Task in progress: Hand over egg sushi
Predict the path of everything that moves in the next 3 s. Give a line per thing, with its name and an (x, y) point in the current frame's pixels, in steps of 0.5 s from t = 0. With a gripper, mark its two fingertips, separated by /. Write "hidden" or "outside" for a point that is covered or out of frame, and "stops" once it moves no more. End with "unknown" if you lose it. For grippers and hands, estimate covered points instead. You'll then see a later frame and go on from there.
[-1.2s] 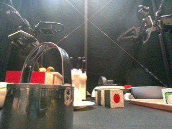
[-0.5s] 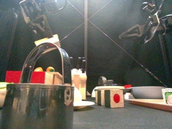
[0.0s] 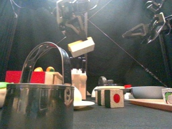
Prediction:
egg sushi: (81, 47) (92, 48) (102, 50) (111, 51) (111, 51) (112, 52) (113, 53)
left gripper: (85, 40)/(82, 41) (95, 42)/(92, 43) (105, 44)/(102, 44) (114, 45)/(111, 46) (115, 46)/(112, 46) (116, 47)/(113, 47) (116, 47)/(113, 47)
right gripper: (123, 35)/(124, 37) (124, 34)/(123, 39) (125, 34)/(121, 40) (126, 34)/(120, 42) (123, 39)/(119, 45) (120, 45)/(118, 47) (119, 48)/(118, 49)

